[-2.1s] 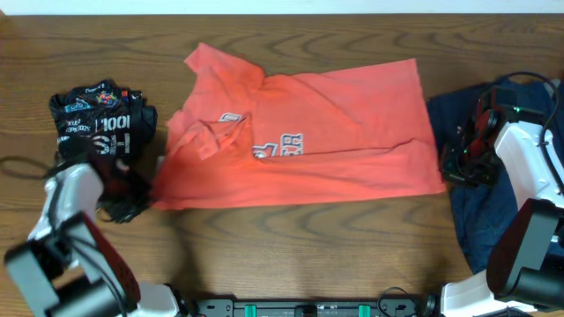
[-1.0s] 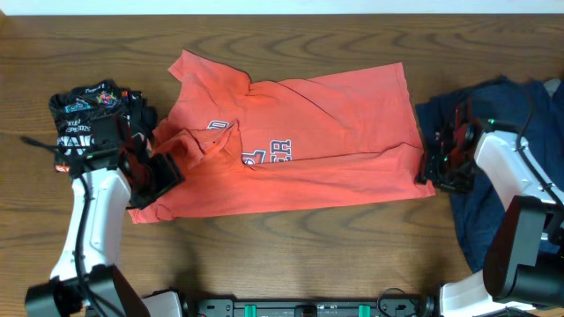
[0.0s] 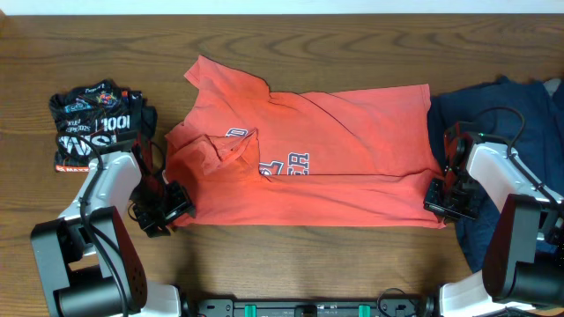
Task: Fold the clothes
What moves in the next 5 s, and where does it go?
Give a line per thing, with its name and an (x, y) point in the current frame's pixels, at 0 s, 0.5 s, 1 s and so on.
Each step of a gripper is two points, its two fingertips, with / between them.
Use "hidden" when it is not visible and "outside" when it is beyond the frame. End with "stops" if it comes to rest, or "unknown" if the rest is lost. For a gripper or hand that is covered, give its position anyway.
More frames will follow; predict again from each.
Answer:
red T-shirt: (298, 158) (298, 158) (298, 158) (298, 158) (298, 158) (299, 159) (299, 160) (299, 160) (299, 161) (300, 169) (301, 184)
robot's left gripper: (171, 232)/(194, 218) (148, 155)/(175, 140) (163, 83)/(189, 72) (193, 72)/(217, 65) (216, 71)/(219, 70) (209, 70)/(211, 69) (212, 82)/(213, 82) (211, 84)/(213, 83) (206, 85)/(207, 84) (188, 116)/(189, 115) (186, 158)/(187, 157)
robot's right gripper: (444, 222)/(444, 222) (428, 157)/(462, 170) (423, 151)/(454, 164) (422, 155)/(453, 168) (425, 152)/(452, 163) (427, 113)/(455, 121) (416, 86)/(439, 92) (415, 83)/(423, 85) (417, 90)/(417, 90) (444, 111)/(444, 111) (468, 162)/(468, 162)

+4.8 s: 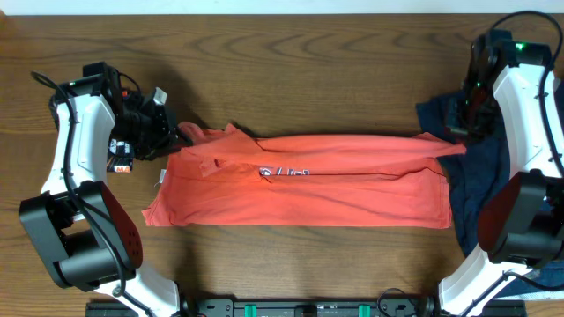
robot's left gripper: (190, 145)/(191, 144) (185, 176)/(190, 173) (175, 181)/(191, 172) (201, 146)/(223, 140) (237, 148)/(244, 147) (226, 178)/(227, 178) (262, 179)/(263, 179) (300, 193)/(303, 194) (264, 179)/(293, 180) (194, 167)/(221, 156) (202, 174)/(203, 173)
robot's right gripper: (461, 146)/(461, 146) (468, 184)/(469, 184) (466, 189)/(478, 191) (460, 185)/(474, 188) stops

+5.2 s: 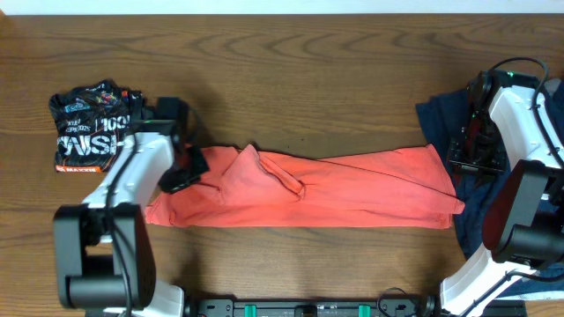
red T-shirt: (304, 189) (304, 189) (304, 189) (302, 190) (295, 190) (280, 190) (265, 189) (259, 189) stops
robot's left gripper: (188, 182)/(188, 182) (164, 195)/(188, 182) (164, 196)/(188, 182) (168, 198)/(191, 184) (166, 200)/(190, 187) (158, 198)/(184, 183) stops
robot's right gripper: (460, 185)/(474, 188) (455, 183)/(471, 186) (438, 190)/(457, 193) (427, 198)/(444, 203) (432, 199)/(432, 199) (403, 168)/(403, 168) (327, 176)/(327, 176) (300, 185)/(309, 183) (319, 173)/(335, 171) (328, 154)/(341, 153) (267, 153)/(277, 149)

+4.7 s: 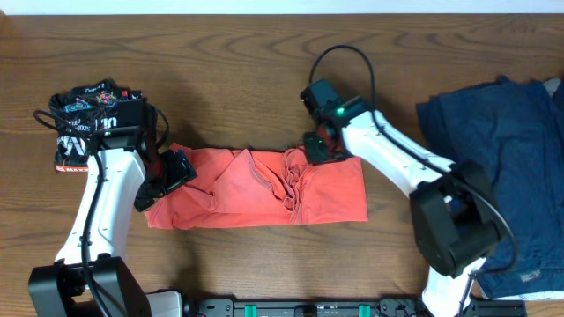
red T-shirt: (259, 188) (259, 188) (260, 187) (262, 188) (256, 188) (231, 182) (265, 183) (265, 184) (266, 185) (269, 187) (275, 191)
robot's left gripper: (154, 199)/(187, 179) (152, 200)/(189, 178) (154, 181)/(194, 170) (172, 189)/(197, 183) (177, 180)/(179, 179) (171, 163)/(173, 162) (268, 161)/(272, 161) (271, 155)/(292, 155) (225, 116)/(246, 112) (226, 170)/(246, 167) (218, 202)/(234, 199)
robot's right gripper: (313, 157)/(324, 156) (269, 156)/(280, 152) (347, 139)/(366, 138) (354, 144)/(373, 143) (371, 145)/(391, 144) (404, 142)/(425, 144) (405, 144)/(425, 146) (390, 146)/(409, 146) (320, 176)/(334, 170) (299, 209)/(310, 203) (305, 160)/(319, 155)

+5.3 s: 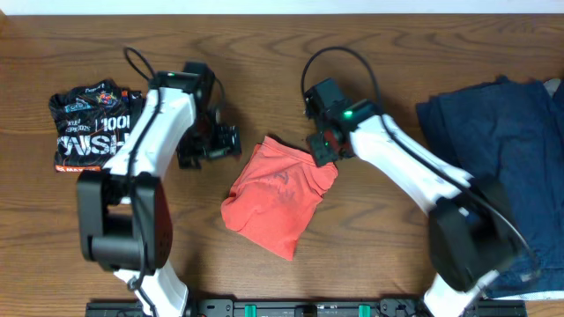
red T-shirt: (279, 194) (279, 194) (277, 195) (217, 160) (123, 112) (108, 119) (105, 120) stops
robot's left gripper: (203, 165)/(238, 157) (234, 157)/(266, 153) (275, 178)/(276, 178) (211, 127)/(212, 127) (94, 99)/(96, 97) (56, 113)/(82, 86) (82, 108)/(101, 77) (209, 142)/(247, 134) (201, 188)/(245, 186) (164, 185)/(215, 186) (145, 216)/(196, 215)
robot's right gripper: (317, 152)/(338, 144) (329, 144)/(356, 134) (335, 148)/(362, 139) (360, 142)/(387, 136) (363, 141)/(391, 135) (363, 142)/(392, 135) (353, 122)/(399, 118) (392, 123)/(437, 131) (404, 179)/(452, 190) (433, 175)/(487, 181) (433, 223)/(485, 232)

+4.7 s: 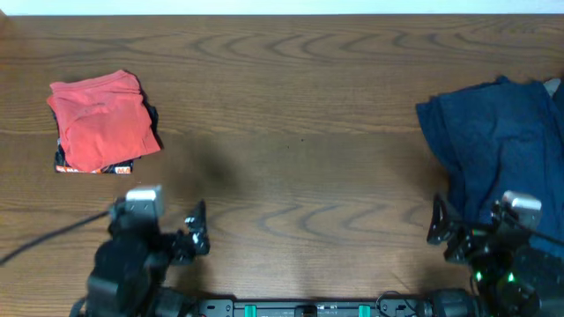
robot's left gripper: (151, 204)/(201, 204) (145, 218)/(196, 217) (145, 219)/(196, 218) (145, 219)/(196, 218) (145, 219)/(196, 218) (145, 219)/(196, 218) (145, 219)/(196, 218) (145, 219)/(196, 218) (145, 219)/(196, 218) (145, 219)/(196, 218) (136, 217)/(183, 205)
robot's right gripper: (438, 197)/(491, 205) (433, 223)/(485, 232) (432, 219)/(484, 228) (420, 187)/(474, 184) (409, 172)/(459, 167) (400, 180)/(448, 173) stops

